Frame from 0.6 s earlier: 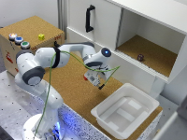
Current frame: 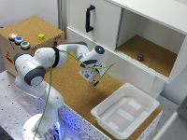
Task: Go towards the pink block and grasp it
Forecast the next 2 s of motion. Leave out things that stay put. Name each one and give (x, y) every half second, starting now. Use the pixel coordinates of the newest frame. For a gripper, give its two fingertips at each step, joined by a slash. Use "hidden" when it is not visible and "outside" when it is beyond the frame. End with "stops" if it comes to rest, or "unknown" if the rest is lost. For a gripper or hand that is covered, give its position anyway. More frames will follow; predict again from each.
gripper: (95, 75)/(88, 68) (95, 75)/(87, 68) (92, 77)/(85, 70) (91, 76)/(84, 69) (86, 74)/(81, 67)

